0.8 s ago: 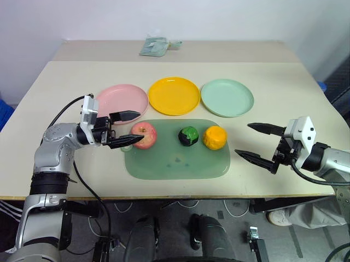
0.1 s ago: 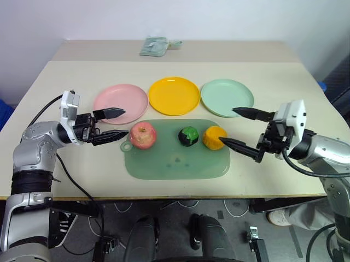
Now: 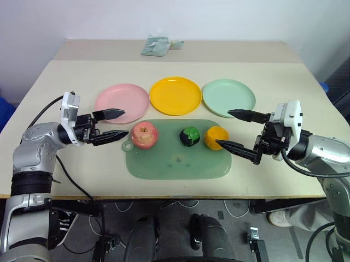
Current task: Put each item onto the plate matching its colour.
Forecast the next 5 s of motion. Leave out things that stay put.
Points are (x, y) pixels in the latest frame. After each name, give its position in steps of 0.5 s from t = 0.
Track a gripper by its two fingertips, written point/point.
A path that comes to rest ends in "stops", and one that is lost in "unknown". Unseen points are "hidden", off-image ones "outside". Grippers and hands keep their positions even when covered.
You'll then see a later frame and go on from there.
red apple: (143, 135) (145, 135) (146, 135) (129, 106) (120, 94) (120, 96) stops
dark mangosteen with green top: (189, 136) (189, 136) (189, 136) (189, 136) (189, 136) (188, 136) (187, 136) (186, 136) (186, 136) (183, 116) (205, 102)
left gripper: (125, 112)/(129, 132) (135, 116)/(140, 134) (145, 120)/(150, 136) (123, 94)/(137, 102) (110, 79)/(130, 84) (115, 82)/(133, 92) (128, 100)/(137, 117) (136, 111)/(140, 132) (136, 110)/(141, 132) (136, 108)/(141, 129) (135, 97)/(144, 116)
right gripper: (227, 112)/(215, 140) (220, 109)/(207, 139) (212, 107)/(199, 138) (209, 93)/(191, 119) (205, 84)/(185, 107) (199, 93)/(181, 116) (191, 111)/(176, 132) (186, 124)/(175, 142) (184, 128)/(177, 142) (185, 108)/(176, 121) (206, 94)/(197, 105)

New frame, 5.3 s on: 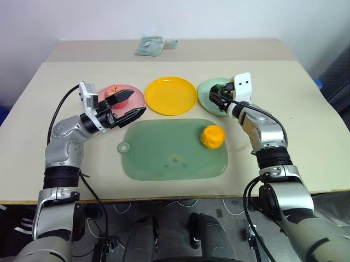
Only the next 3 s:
dark mangosteen with green top: (219, 94) (217, 103) (217, 103) (216, 102) (214, 102) (217, 103) (219, 103)
yellow-orange fruit: (213, 137) (213, 137) (212, 138) (196, 119) (173, 98) (175, 99) (177, 100)
left gripper: (135, 91)/(147, 108) (134, 106)/(142, 124) (137, 111)/(142, 130) (131, 104)/(141, 121) (123, 96)/(139, 111) (131, 104)/(143, 121) (137, 112)/(145, 131)
right gripper: (218, 86)/(210, 96) (227, 82)/(208, 96) (217, 127)/(204, 144) (201, 111)/(189, 126) (179, 90)/(167, 102) (214, 106)/(198, 126) (248, 130)/(234, 154)

